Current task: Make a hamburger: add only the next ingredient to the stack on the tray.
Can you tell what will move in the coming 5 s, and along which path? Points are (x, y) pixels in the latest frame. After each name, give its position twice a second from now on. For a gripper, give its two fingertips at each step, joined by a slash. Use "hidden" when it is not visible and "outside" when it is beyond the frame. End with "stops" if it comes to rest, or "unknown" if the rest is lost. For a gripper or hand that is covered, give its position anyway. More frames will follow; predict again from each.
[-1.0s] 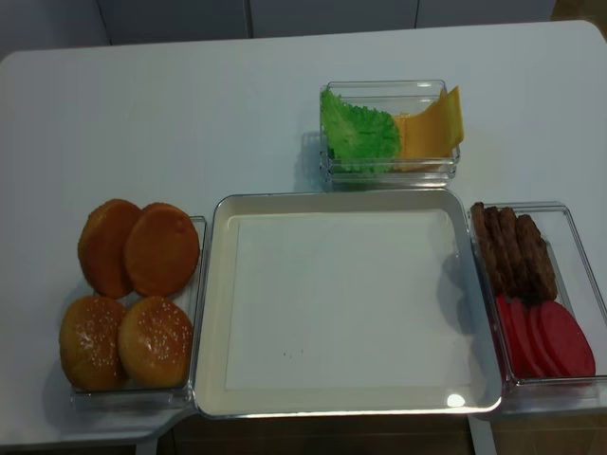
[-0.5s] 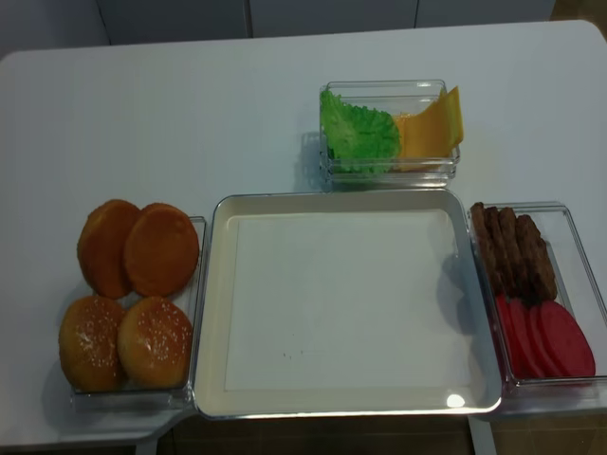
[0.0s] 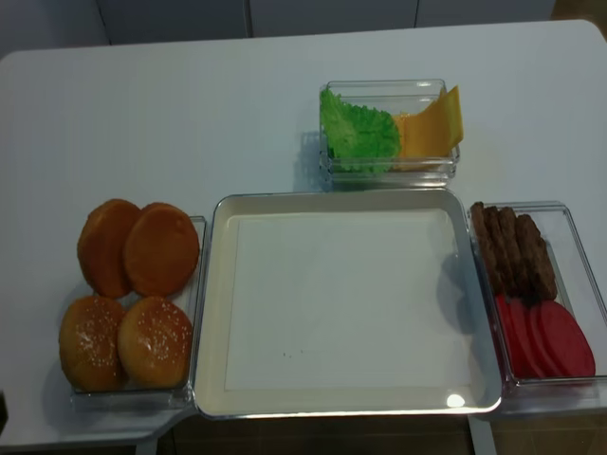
plain bottom bun: (110, 248) (110, 248) (110, 248) (109, 248) (108, 248) (107, 246) (98, 223) (102, 139) (238, 222) hidden hidden
plain bottom bun: (161, 249) (161, 249) (161, 249) (160, 248) (157, 246) (155, 245) (156, 246) (147, 249) stops
black robot gripper: outside outside outside (108, 191)/(80, 199) (111, 208)/(86, 214) (114, 224)/(91, 228) (103, 200)/(89, 207) (106, 116)/(91, 128) (250, 202)/(233, 215) (326, 250)/(311, 262) (347, 267)/(335, 276)

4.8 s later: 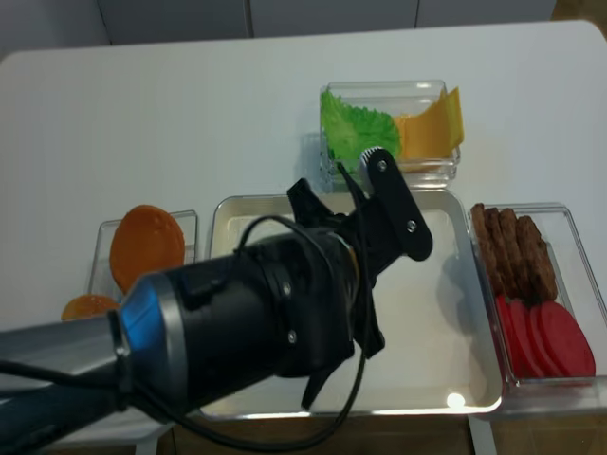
plain bottom bun: hidden hidden hidden (355, 285) (354, 293) (353, 300) stops
black robot gripper: (345, 264)/(332, 273) (349, 271)/(341, 282) (349, 278)/(342, 288) (347, 284)/(341, 295) (345, 289)/(340, 303) (343, 294)/(340, 312) (342, 288)/(334, 308) (297, 250)/(285, 265) (164, 221)/(147, 237) (81, 260)/(62, 277) outside

